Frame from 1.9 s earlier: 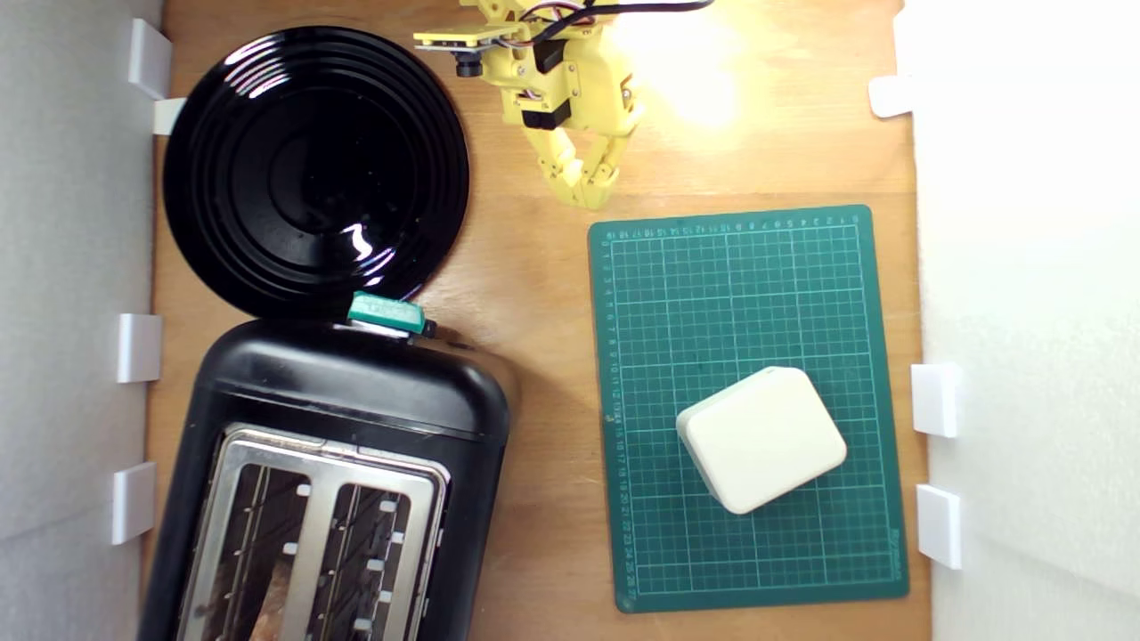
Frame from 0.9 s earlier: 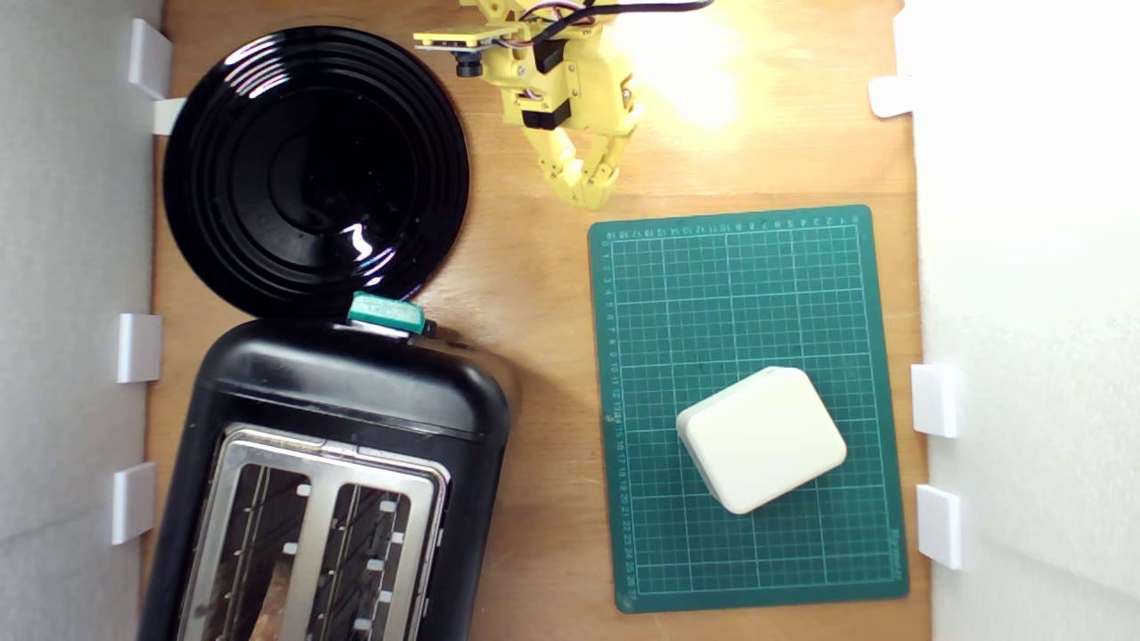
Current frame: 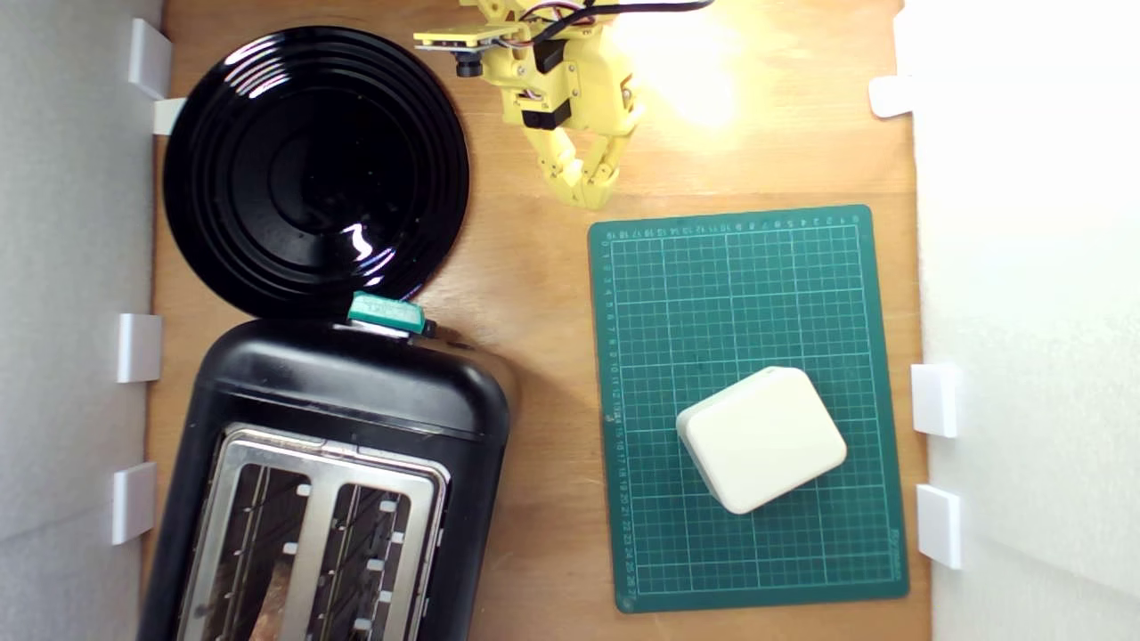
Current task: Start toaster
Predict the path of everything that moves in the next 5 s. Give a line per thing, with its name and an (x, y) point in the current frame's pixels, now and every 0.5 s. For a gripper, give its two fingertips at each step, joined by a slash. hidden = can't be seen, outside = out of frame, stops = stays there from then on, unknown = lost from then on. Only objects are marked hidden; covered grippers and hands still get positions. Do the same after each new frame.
yellow gripper: (581, 205)/(593, 207) (581, 205)/(593, 207) (554, 210)/(568, 212) (504, 202)/(520, 206) (434, 207)/(451, 212) (383, 228)/(401, 233) (383, 259)/(400, 265) (383, 290)/(399, 296) (382, 311)/(398, 318) (381, 318)/(397, 325) (389, 321)/(405, 327)

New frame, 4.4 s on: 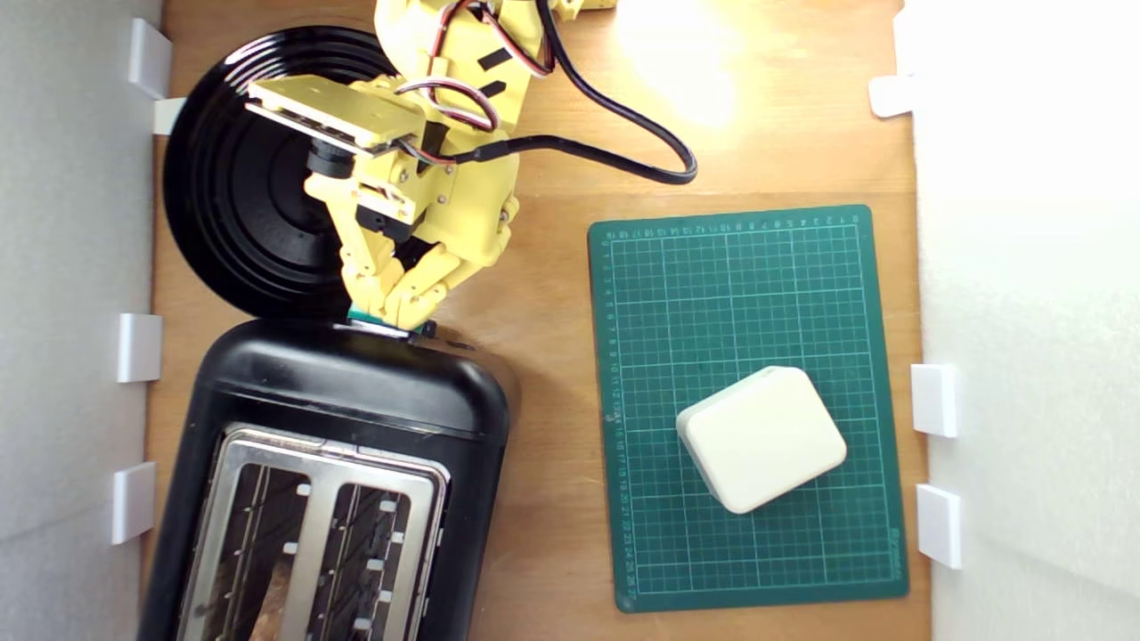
green toaster lever: (387, 313) (392, 315) (397, 317) (402, 319) stops
yellow gripper: (379, 317)/(395, 324) (388, 320)/(403, 327) (396, 323)/(411, 329) stops

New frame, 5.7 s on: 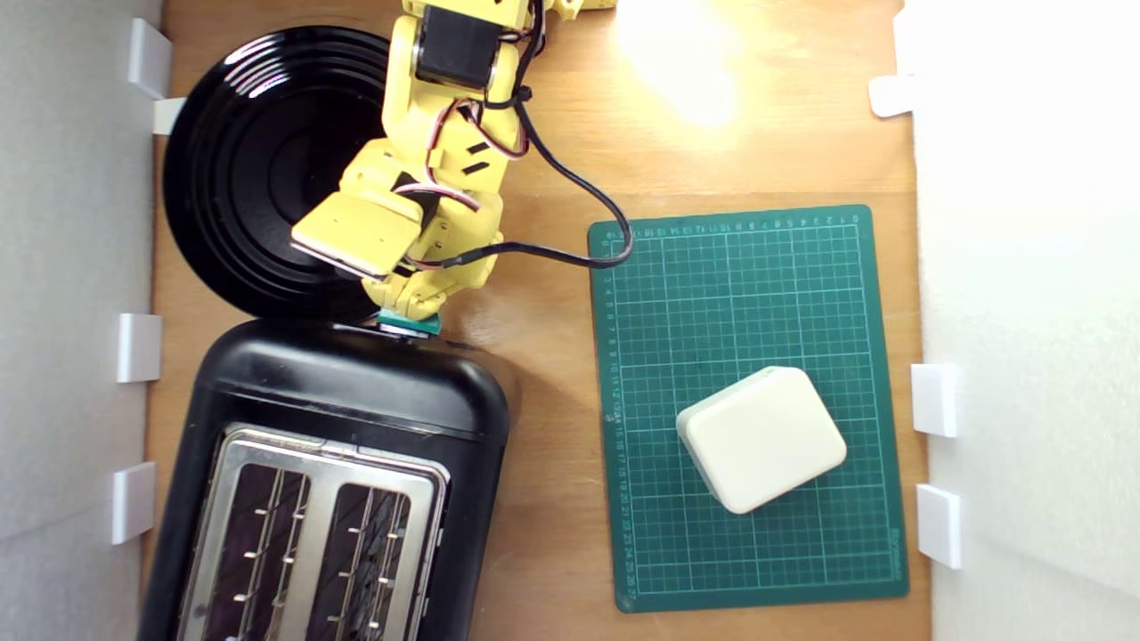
yellow gripper: (392, 308)/(406, 313) (367, 310)/(383, 317) (452, 246)/(470, 249) (515, 237)/(531, 237) (529, 235)/(543, 237) (536, 217)/(549, 219) (540, 207)/(552, 208) stops

